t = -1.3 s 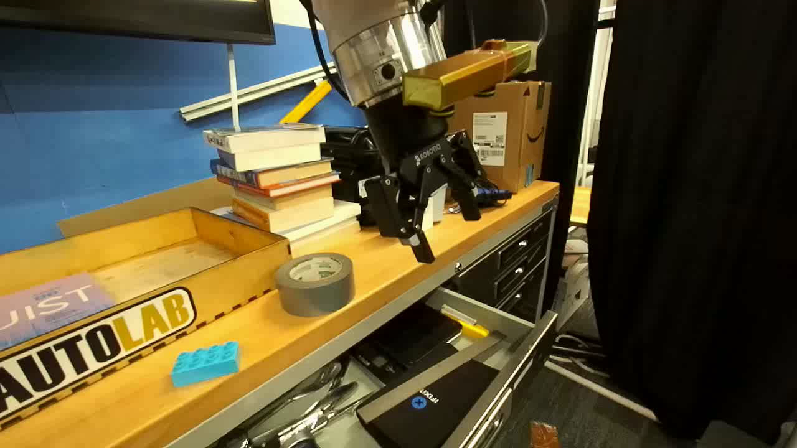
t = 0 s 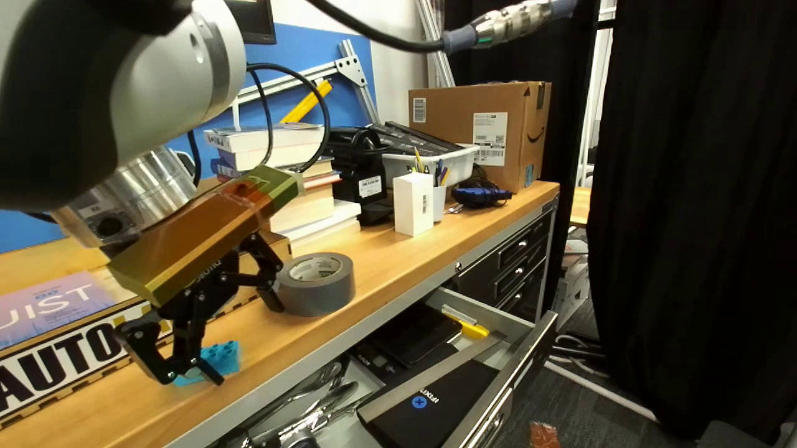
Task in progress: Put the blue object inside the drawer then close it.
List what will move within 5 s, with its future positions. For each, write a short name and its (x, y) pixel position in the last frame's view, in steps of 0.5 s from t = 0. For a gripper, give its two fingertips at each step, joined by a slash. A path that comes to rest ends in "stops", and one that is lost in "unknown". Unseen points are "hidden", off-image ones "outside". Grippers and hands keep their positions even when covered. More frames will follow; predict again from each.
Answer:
blue toy brick: (205, 363) (205, 363) (205, 362) (205, 360) (204, 358) (217, 349) (266, 416) hidden hidden hidden hidden
gripper: (276, 310)/(220, 375) (244, 306)/(191, 362) (241, 312)/(201, 362) (237, 327)/(205, 379) (226, 354)/(206, 388) (241, 369)/(238, 375) (325, 399)/(325, 399) (373, 408)/(370, 413) (428, 398)/(399, 437) (487, 432)/outside outside

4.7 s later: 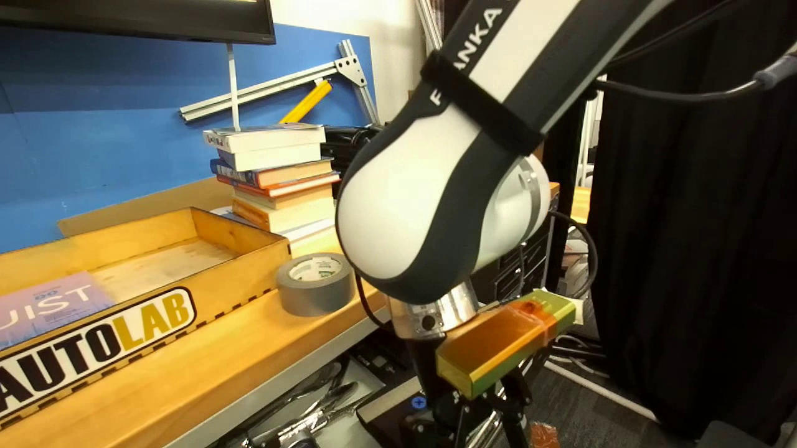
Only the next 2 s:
grey metal tool drawer: (401, 388) (387, 384) (350, 385) (338, 385) (334, 383)
gripper: outside outside (450, 411)/(389, 425) (422, 373)/(368, 383) (409, 375)/(351, 389)

